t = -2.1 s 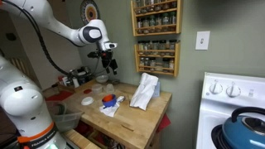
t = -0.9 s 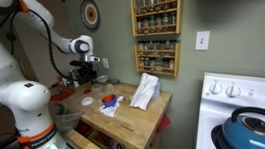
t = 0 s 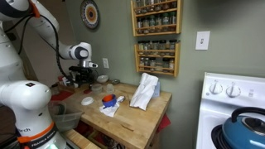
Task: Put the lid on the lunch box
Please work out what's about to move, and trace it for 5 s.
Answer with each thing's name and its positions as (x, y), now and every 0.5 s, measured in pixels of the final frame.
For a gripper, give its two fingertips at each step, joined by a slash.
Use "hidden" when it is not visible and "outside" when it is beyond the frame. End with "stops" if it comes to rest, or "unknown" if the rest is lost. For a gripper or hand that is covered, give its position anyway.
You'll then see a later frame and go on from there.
white round lid: (87, 101) (87, 101) (87, 101) (87, 101) (87, 100) (89, 99) (91, 98) (93, 96) (93, 92) (92, 88) (93, 85)
gripper: (90, 89)/(80, 88) (88, 96)/(78, 95) (90, 99)/(80, 98) (91, 101)/(81, 101) (92, 101)/(82, 101) (94, 100)/(85, 100) (95, 99)/(87, 99) (97, 98)/(90, 98) (97, 94)/(90, 94) (97, 90)/(89, 90) (98, 85)/(90, 86)

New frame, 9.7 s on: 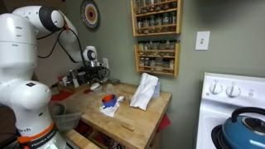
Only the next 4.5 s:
gripper: (101, 85)/(91, 86) (102, 84)/(93, 85) (104, 84)/(95, 86) (105, 84)/(96, 86) (106, 84)/(97, 86) (107, 84)/(97, 86) (107, 85)/(98, 86) (108, 84)/(99, 86) (107, 83)/(98, 85) (102, 77)/(93, 78)

